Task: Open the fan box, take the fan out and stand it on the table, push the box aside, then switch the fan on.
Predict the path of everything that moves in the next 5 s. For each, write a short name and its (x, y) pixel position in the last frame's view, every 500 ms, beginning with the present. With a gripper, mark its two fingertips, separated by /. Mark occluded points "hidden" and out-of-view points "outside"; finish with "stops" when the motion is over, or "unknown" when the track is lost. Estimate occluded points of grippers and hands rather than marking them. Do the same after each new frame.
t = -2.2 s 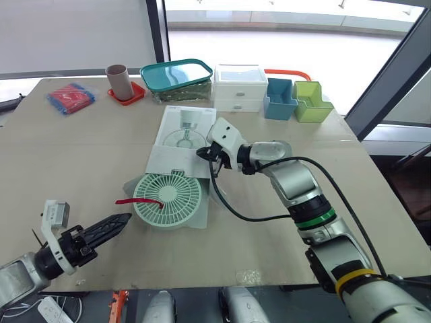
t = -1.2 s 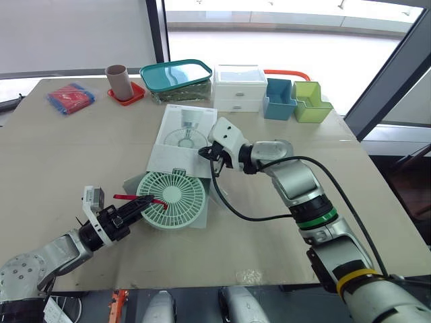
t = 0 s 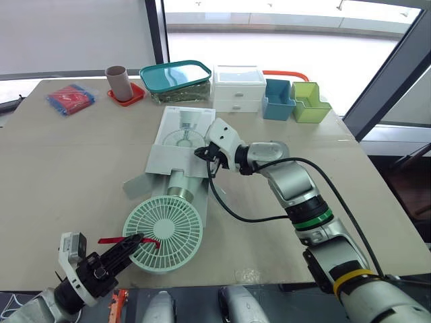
left gripper: (143, 234)/(139, 244) (133, 230)/(127, 238) (102, 217)/(107, 229) (97, 207)/(114, 231) (110, 204)/(123, 238) (119, 206)/(127, 240) (126, 210)/(129, 239) (134, 213)/(131, 237) (135, 222)/(130, 235) (127, 235)/(125, 240) (128, 234)/(125, 239)
right gripper: (195, 151)/(195, 153) (194, 151)/(194, 154) (192, 151)/(192, 153) (196, 152)/(196, 155) (207, 159)/(207, 161) (215, 173)/(215, 175) (221, 192)/(221, 194) (226, 208)/(226, 214) (227, 207)/(228, 232) (227, 199)/(228, 235) (228, 197)/(228, 234)

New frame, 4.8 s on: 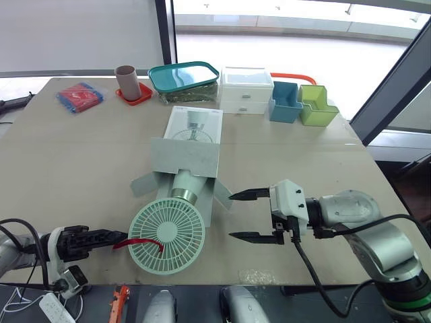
mint green desk fan: (172, 219) (172, 219) (173, 219) (174, 218) (173, 218) (173, 218) (176, 220) (181, 235) (178, 233) (173, 227) (167, 216)
left gripper: (128, 234)/(126, 239) (128, 235)/(124, 239) (122, 221)/(124, 228) (126, 180)/(138, 193) (132, 187)/(140, 200) (137, 219)/(134, 227) (152, 228)/(144, 234) (158, 243)/(149, 249) (152, 238)/(144, 256) (146, 228)/(140, 258) (138, 215)/(140, 248)
right gripper: (228, 198)/(228, 234) (228, 197)/(228, 233) (228, 196)/(227, 233) (225, 196)/(225, 233) (223, 198)/(223, 234) (221, 197)/(222, 233) (222, 196)/(222, 232) (223, 194)/(223, 228) (229, 188)/(228, 220) (233, 184)/(232, 215) (230, 184)/(231, 215)

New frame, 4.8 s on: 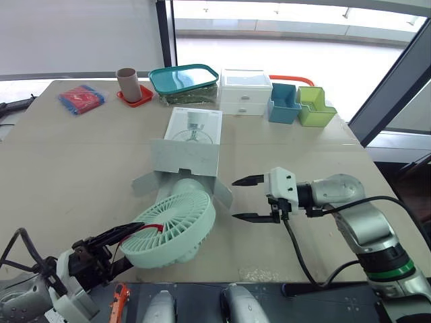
mint green desk fan: (171, 223) (160, 205) (166, 164) (144, 159) (94, 152) (52, 142) (46, 139) (51, 139) (54, 137) (57, 135) (60, 133)
left gripper: (145, 223)/(141, 258) (128, 203)/(137, 234) (112, 171)/(152, 188) (84, 167)/(129, 182) (29, 163)/(74, 175) (0, 150)/(20, 164) (0, 140)/(20, 156) (3, 138)/(38, 151) (9, 137)/(45, 148) (11, 134)/(49, 145) (11, 132)/(53, 141)
right gripper: (231, 184)/(232, 215) (228, 182)/(230, 213) (226, 180)/(228, 211) (222, 179)/(225, 213) (217, 174)/(221, 209) (212, 168)/(216, 203) (209, 166)/(212, 200) (210, 167)/(211, 200) stops

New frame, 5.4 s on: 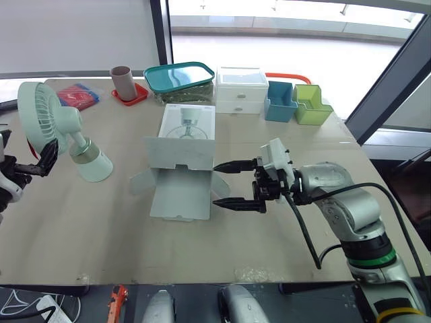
mint green desk fan: (62, 131) (62, 131) (61, 132) (59, 133) (58, 133) (57, 133) (56, 134) stops
white cardboard fan box: (183, 158) (183, 158) (183, 158) (183, 158) (182, 158) (178, 158) (189, 157) (193, 155) (193, 155) (192, 155) (189, 154)
left gripper: (11, 130)/(57, 138) (40, 104)/(83, 124) (99, 163)/(123, 185) (120, 182)/(137, 206) (121, 188)/(139, 212) (122, 188)/(141, 213) (124, 190)/(143, 215) (125, 191)/(144, 216) stops
right gripper: (213, 169)/(212, 202) (214, 167)/(213, 200) (222, 164)/(213, 191) (224, 170)/(210, 190) (214, 169)/(199, 187) (209, 176)/(207, 180) (228, 174)/(226, 177) (236, 170)/(234, 173) (238, 166)/(233, 170) (238, 161)/(229, 167) (221, 163)/(214, 167)

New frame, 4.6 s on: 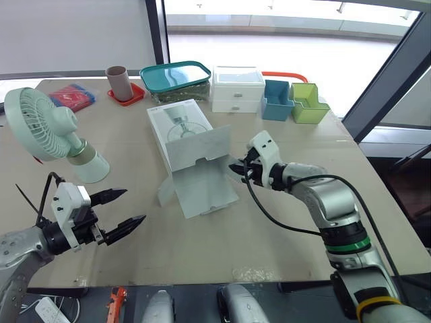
white cardboard fan box: (192, 155) (189, 153) (207, 155) (226, 157) (247, 159) (273, 161) stops
left gripper: (128, 190)/(146, 215) (128, 190)/(147, 215) (129, 189)/(148, 214) (130, 189)/(149, 213) (132, 187)/(151, 212) (136, 185)/(153, 211) (136, 184)/(153, 209) (135, 180)/(152, 204) (117, 180)/(140, 201) (57, 171)/(96, 178) (17, 161)/(65, 155)
right gripper: (238, 159)/(228, 166) (216, 164)/(210, 168) (238, 163)/(233, 167) (260, 161)/(257, 166) (285, 161)/(281, 167) (321, 162)/(309, 174) (343, 152)/(316, 171) (268, 126)/(253, 159) (223, 147)/(212, 177) (205, 151)/(196, 179) (199, 144)/(192, 174)

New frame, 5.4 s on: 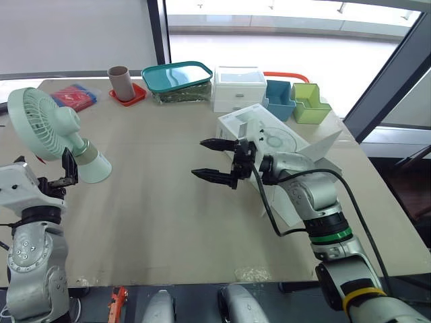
mint green desk fan: (56, 135) (56, 135) (56, 135) (56, 133) (79, 128) (106, 127) (132, 127) (158, 127) (162, 128) (161, 128) (164, 131)
left gripper: (22, 155)/(67, 147) (23, 149)/(62, 140) (25, 142)/(57, 133) (29, 140)/(52, 131) (50, 136)/(74, 126) (75, 132)/(100, 126) (100, 130)/(126, 127) (126, 127)/(151, 128) (129, 127)/(154, 129) (125, 128)/(155, 130) (101, 117)/(137, 131)
right gripper: (199, 143)/(191, 171) (200, 145)/(191, 174) (201, 148)/(191, 178) (201, 149)/(192, 179) (201, 146)/(190, 174) (196, 140)/(183, 167) (190, 134)/(175, 159) (184, 128)/(167, 152) (176, 135)/(168, 143) (176, 136)/(168, 144) (178, 138)/(171, 146)

